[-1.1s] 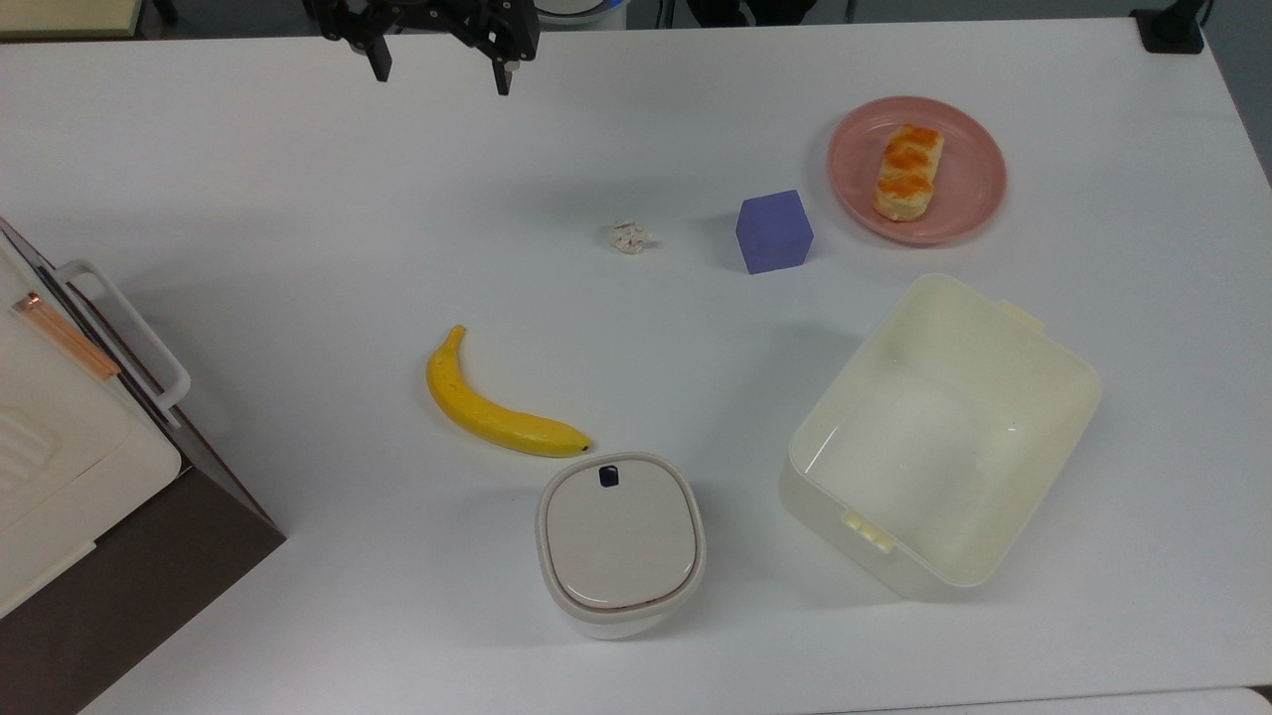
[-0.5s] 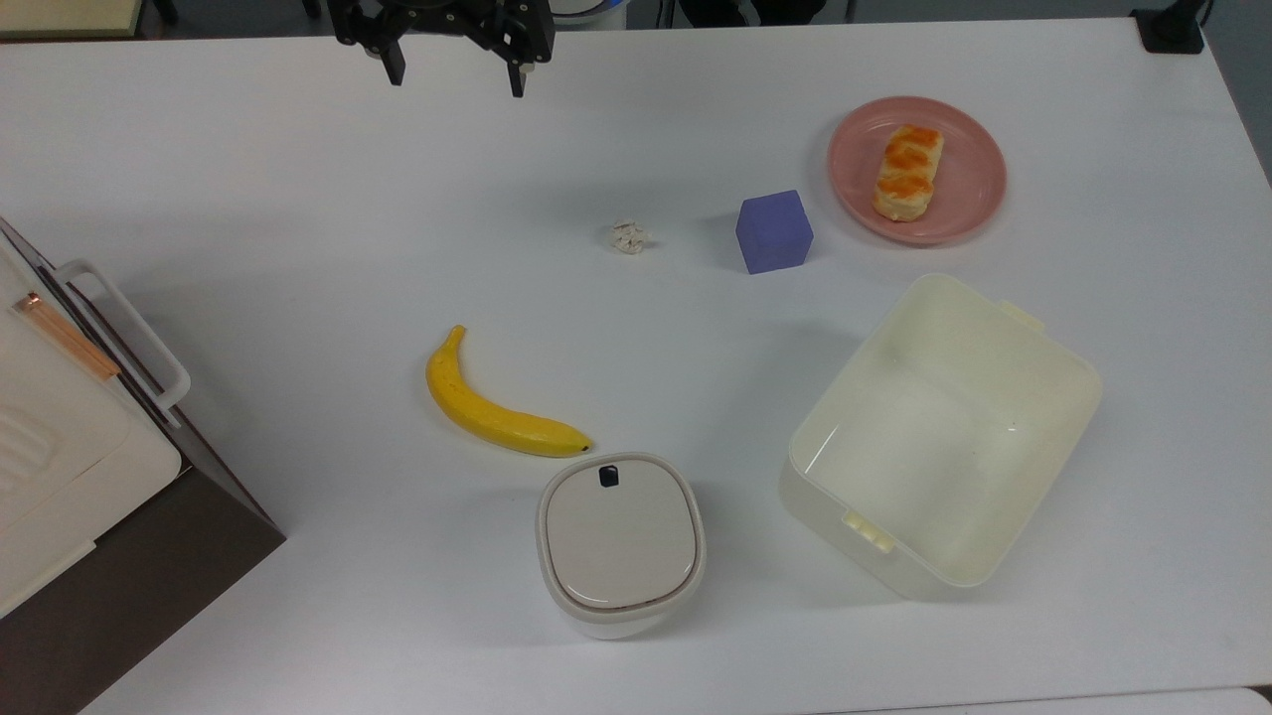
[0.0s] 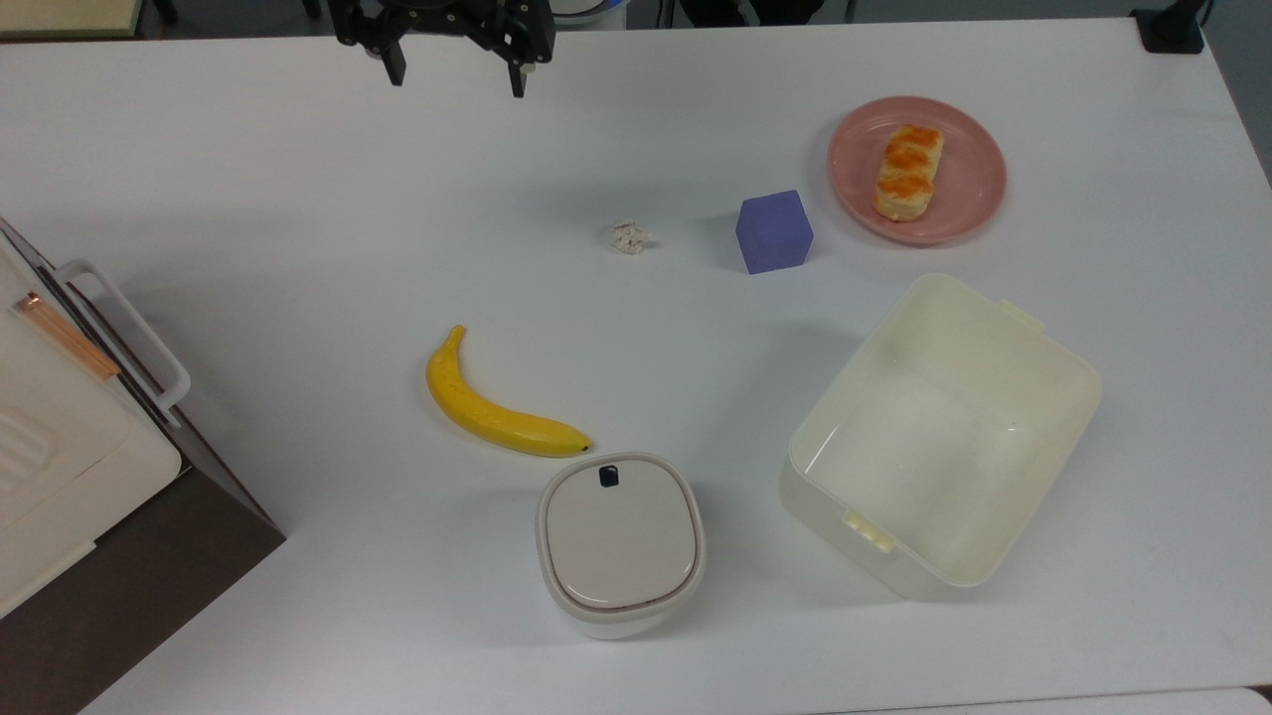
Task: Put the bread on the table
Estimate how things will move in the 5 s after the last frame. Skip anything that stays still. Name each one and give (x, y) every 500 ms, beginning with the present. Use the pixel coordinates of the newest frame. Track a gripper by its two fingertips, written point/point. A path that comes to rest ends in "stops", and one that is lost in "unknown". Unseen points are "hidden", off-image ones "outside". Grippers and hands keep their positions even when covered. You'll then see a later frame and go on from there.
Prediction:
gripper: (405, 78)/(517, 92) (405, 78)/(517, 92) (405, 79)/(517, 93) (412, 82)/(523, 95) (508, 93)/(616, 107) (738, 106)/(837, 119) (844, 130)/(936, 139) (869, 135)/(955, 142) (880, 150)/(960, 155) (876, 171)/(942, 175) (900, 166)/(952, 169)

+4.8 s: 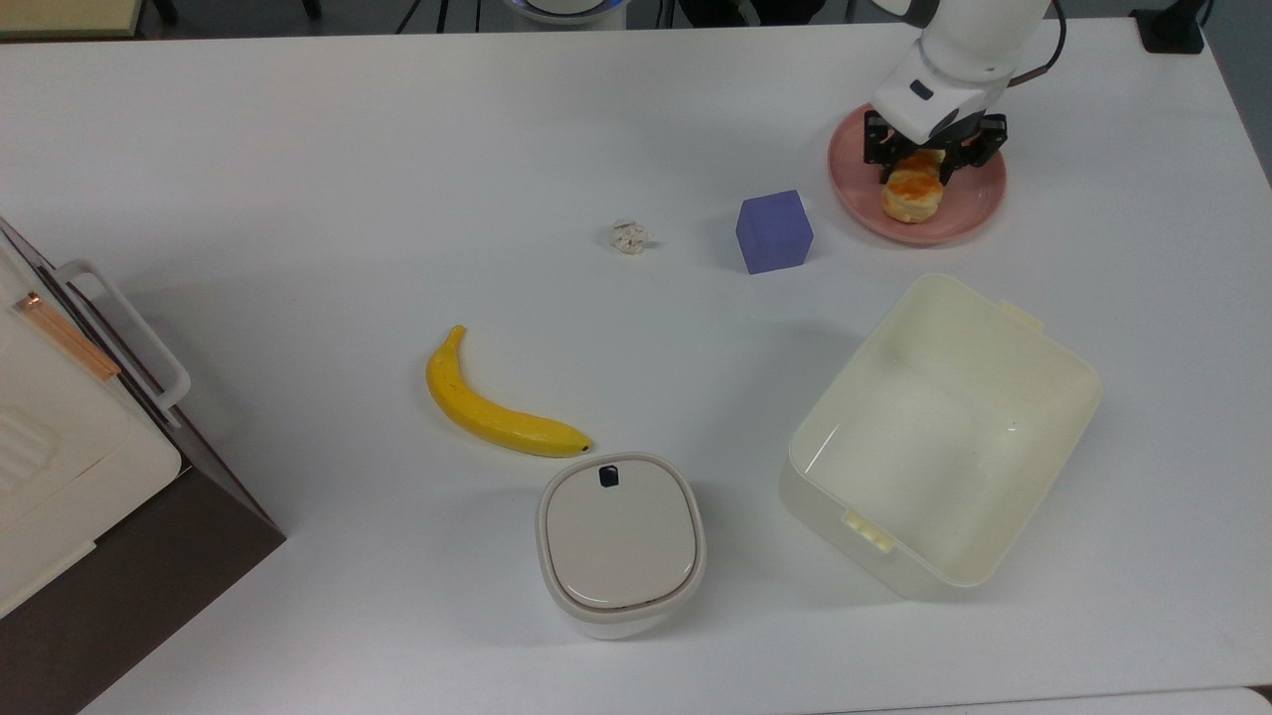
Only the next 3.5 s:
golden bread roll: (916, 177) (922, 153) (725, 224) (531, 315) (493, 300) (469, 292) stops
gripper: (887, 172)/(941, 176) (894, 151)/(951, 154) (691, 215)/(758, 225) (581, 280)/(649, 296) (570, 277)/(659, 298) (542, 211)/(640, 229) (458, 159)/(565, 174) (450, 120)/(558, 136)

